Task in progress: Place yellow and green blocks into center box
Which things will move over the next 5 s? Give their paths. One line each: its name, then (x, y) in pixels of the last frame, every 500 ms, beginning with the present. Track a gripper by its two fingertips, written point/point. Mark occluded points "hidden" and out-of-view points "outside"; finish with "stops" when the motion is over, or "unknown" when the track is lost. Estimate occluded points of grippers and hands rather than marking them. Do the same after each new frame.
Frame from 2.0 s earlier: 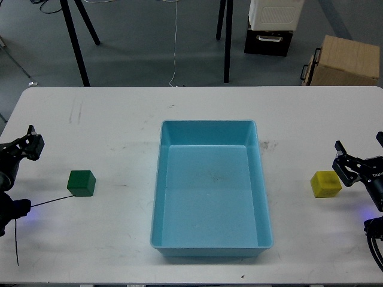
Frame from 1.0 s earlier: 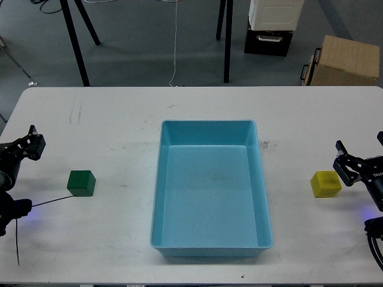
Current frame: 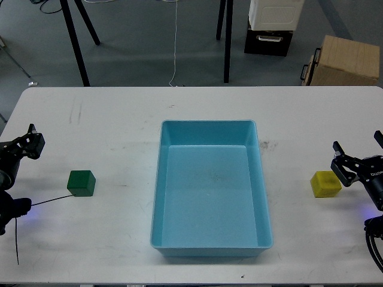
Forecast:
robot's right gripper: (376, 134)/(338, 143) outside/(350, 139) outside outside outside (366, 125)/outside (333, 156)/(362, 152) (325, 169)/(353, 167) (322, 173)/(350, 172) (316, 173)/(342, 172) (314, 181)/(334, 179)

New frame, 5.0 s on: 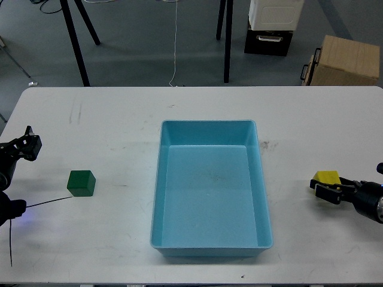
yellow block: (326, 184) (330, 179) (298, 98) (232, 149) (214, 169) (198, 186) (183, 204) (180, 206) stops
robot's left gripper: outside/(31, 128) outside/(31, 128) outside/(31, 130) outside/(28, 131) outside/(27, 131) outside/(27, 130) outside/(27, 130) outside/(27, 131) outside/(30, 132) outside/(26, 140) outside/(6, 131)
robot's right gripper: (314, 181)/(334, 179) (321, 176)/(326, 175) (292, 93)/(295, 95) (215, 150)/(219, 151) (217, 153)/(233, 159) (217, 142)/(236, 150) (264, 76)/(269, 103) (370, 74)/(332, 97) outside/(357, 169) outside/(355, 173) outside/(351, 168)

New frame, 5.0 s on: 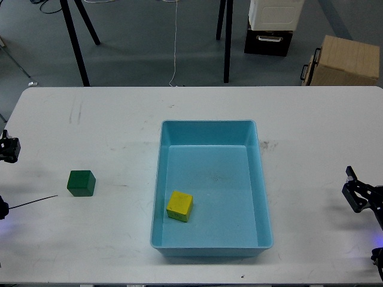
robot's left gripper: outside/(7, 132) outside/(10, 111) (60, 147)/(42, 152) (57, 156)/(30, 157) (73, 168)/(47, 170) (78, 169)/(51, 171) (80, 175)/(52, 175) (87, 175)/(60, 174) (97, 179)/(70, 178) (91, 181)/(69, 180) (86, 180)/(70, 178)
robot's right gripper: outside/(351, 168) outside/(351, 161) outside/(350, 162) outside/(348, 159) outside/(346, 158) outside/(347, 159) outside/(347, 160) outside/(351, 161) outside/(354, 164) stops

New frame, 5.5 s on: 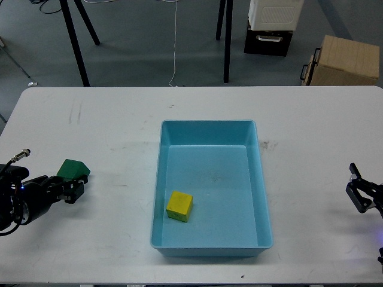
green block: (73, 173) (85, 160) (98, 168) (176, 162) (188, 166) (188, 167) (195, 187) (217, 202) stops
robot's left gripper: (78, 173)/(63, 171) (97, 168)/(86, 159) (124, 181)/(115, 169) (183, 172)/(175, 158) (196, 175)/(188, 160) (193, 176)/(185, 160) (191, 183)/(179, 159) (191, 167)/(177, 143) outside/(76, 27) outside/(20, 88) (5, 125)/(44, 130)
robot's right gripper: outside/(354, 165) outside/(353, 168) outside/(356, 174) outside/(359, 178) outside/(360, 182) outside/(362, 180) outside/(363, 180) outside/(362, 180) outside/(364, 176) outside/(377, 148) outside

